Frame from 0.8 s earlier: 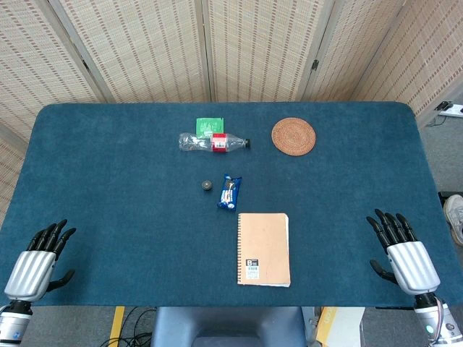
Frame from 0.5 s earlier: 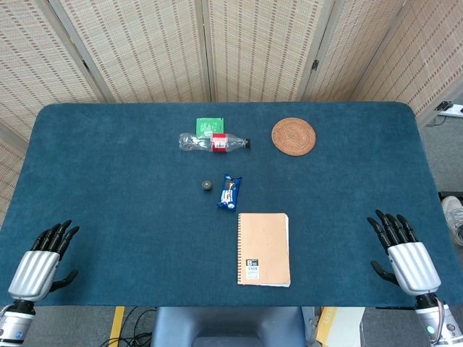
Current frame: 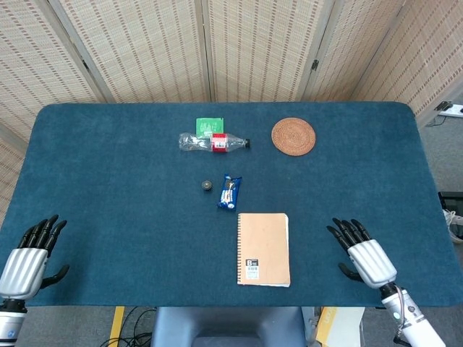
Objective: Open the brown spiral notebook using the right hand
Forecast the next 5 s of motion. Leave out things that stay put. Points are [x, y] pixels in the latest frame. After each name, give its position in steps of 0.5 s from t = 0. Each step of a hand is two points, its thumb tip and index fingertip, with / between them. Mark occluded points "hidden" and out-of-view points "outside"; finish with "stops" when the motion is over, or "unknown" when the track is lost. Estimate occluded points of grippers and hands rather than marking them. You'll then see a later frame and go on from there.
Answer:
brown spiral notebook: [263, 249] [263, 249] [263, 249] [263, 249] [263, 249] [263, 248] [262, 248] [252, 247] [238, 247] stops
left robot hand: [68, 266]/[66, 221] [56, 265]/[49, 220] [50, 264]/[41, 219] [43, 262]/[33, 218] [42, 262]/[32, 218] [37, 261]/[24, 217] [24, 258]/[9, 215] [13, 256]/[0, 213] [12, 256]/[0, 213] [27, 259]/[14, 216] [46, 263]/[35, 219]
right robot hand: [340, 265]/[327, 227] [311, 258]/[297, 225] [301, 256]/[287, 224] [292, 255]/[277, 223] [289, 252]/[275, 221] [284, 250]/[267, 219] [267, 246]/[246, 214] [241, 241]/[219, 207] [230, 237]/[210, 204] [263, 236]/[247, 199] [305, 236]/[292, 197]

